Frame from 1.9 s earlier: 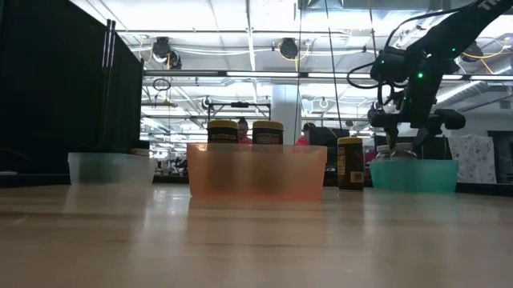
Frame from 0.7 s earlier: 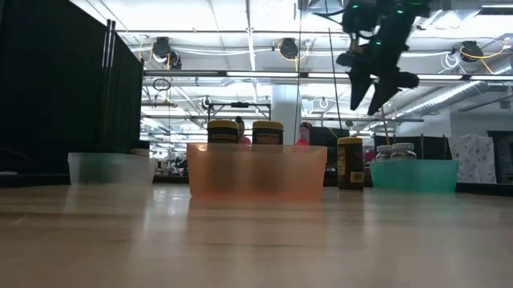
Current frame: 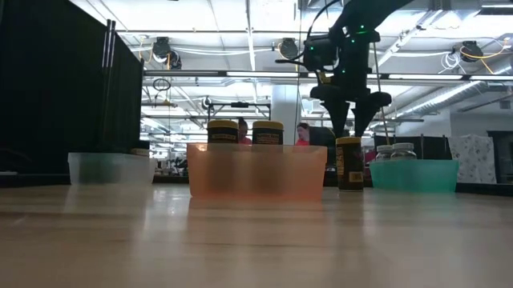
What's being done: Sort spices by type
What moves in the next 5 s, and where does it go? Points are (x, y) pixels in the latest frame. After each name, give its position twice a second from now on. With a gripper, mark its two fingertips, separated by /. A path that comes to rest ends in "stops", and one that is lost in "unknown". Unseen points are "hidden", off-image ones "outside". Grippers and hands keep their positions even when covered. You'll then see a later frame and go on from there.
dark spice jar with yellow lid: (350, 164) (347, 163) (347, 163) (347, 163) (353, 140) (337, 65) (319, 70) (302, 87) (291, 105) (291, 126) (285, 143)
robot's right gripper: (339, 139)/(356, 140) (335, 138)/(353, 140) (333, 137)/(353, 139) (336, 155)/(355, 154) (346, 147)/(360, 146) (332, 42)/(343, 52) (318, 48)/(321, 60) (293, 72)/(295, 81) (292, 82)/(294, 88) (290, 111)/(292, 113) (283, 118)/(286, 120)

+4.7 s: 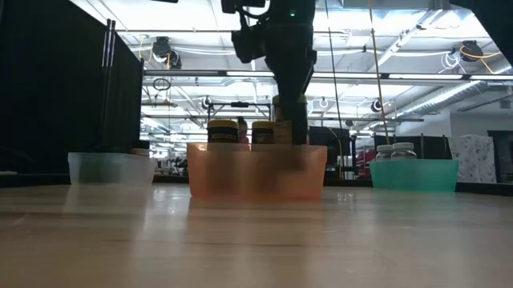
dark spice jar with yellow lid: (290, 134) (281, 148) (273, 156) (267, 156) stops
robot's left gripper: outside outside outside outside outside outside outside (96, 34)/outside outside outside outside
robot's right gripper: (289, 118)/(291, 120) (280, 117)/(283, 120) (286, 67)/(292, 75) (310, 130)/(310, 130) (280, 134)/(280, 134) (293, 140)/(293, 140) (303, 86)/(303, 86) (312, 51)/(312, 51) (312, 38)/(312, 38) (314, 39)/(314, 39) (314, 42)/(314, 42)

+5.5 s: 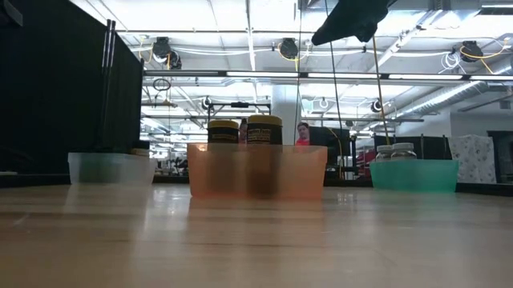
white-labelled spice jar with silver lid: hidden hidden hidden hidden hidden hidden (89, 30) (268, 28) (295, 70) (309, 51) (323, 31)
robot's left gripper: outside outside outside outside outside outside (112, 8)/outside (278, 4)/(269, 2) (292, 54)/(289, 55) (304, 36)/(304, 37) (314, 14)/(316, 10)
robot's right gripper: (314, 42)/(314, 42) (314, 42)/(314, 42) (314, 42)/(314, 42) (311, 40)/(311, 40) (317, 43)/(317, 43) (337, 31)/(337, 31) (357, 38)/(357, 38) (335, 46)/(335, 46) (327, 42)/(328, 44) (326, 34)/(325, 45) (328, 40)/(325, 47)

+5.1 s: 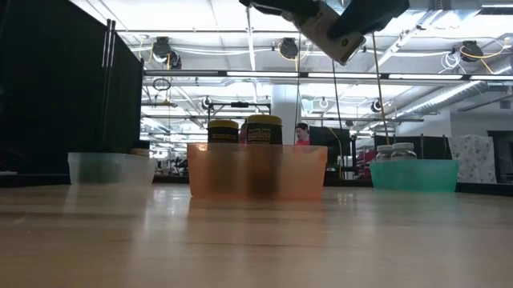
white-labelled spice jar with silver lid: (325, 27) (348, 38) (374, 6) hidden (358, 1) (358, 1) (349, 4) (318, 17) (312, 32) (331, 47) (350, 62)
robot's left gripper: (315, 12)/(317, 8) outside outside outside outside outside outside (314, 30)/(323, 28) (320, 16)/(329, 14) (321, 11)/(331, 8) (318, 13)/(330, 10)
robot's right gripper: (329, 40)/(327, 46) (354, 49)/(351, 54) outside/(365, 3) outside outside outside outside outside outside outside/(323, 1) outside/(323, 1)

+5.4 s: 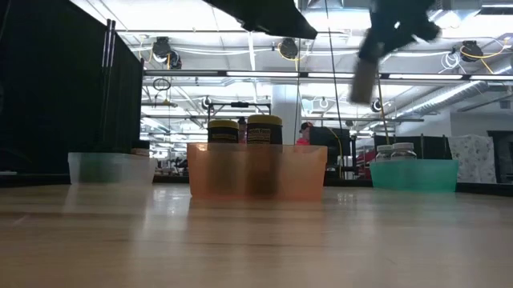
white-labelled spice jar with silver lid: (366, 74) (389, 100) (413, 125) (417, 145) (412, 161) (410, 166) stops
robot's left gripper: (302, 30)/(315, 33) (290, 24)/(304, 27) outside outside outside outside outside outside outside outside outside
robot's right gripper: (359, 55)/(369, 59) (412, 96)/(427, 95) (415, 108)/(431, 108) (407, 129)/(423, 130) (394, 141)/(419, 143) (386, 122)/(403, 126) (400, 134)/(400, 134) (396, 145)/(396, 145) (390, 143)/(390, 143) (380, 115)/(380, 115) (350, 80)/(350, 80)

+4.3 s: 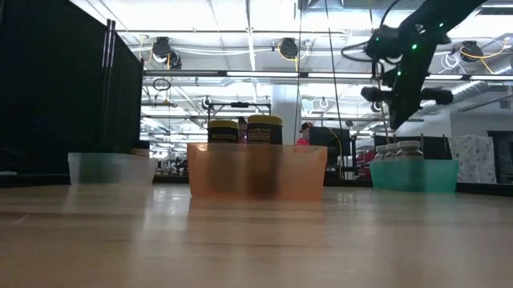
robot's left gripper: outside outside outside outside outside outside outside outside outside outside (230, 13)/(236, 2)
robot's right gripper: (391, 130)/(391, 130) (360, 94)/(360, 94) (358, 75)/(358, 75) (498, 23)/(498, 23) outside outside outside outside outside (405, 23)/(420, 44) (278, 38)/(289, 50)

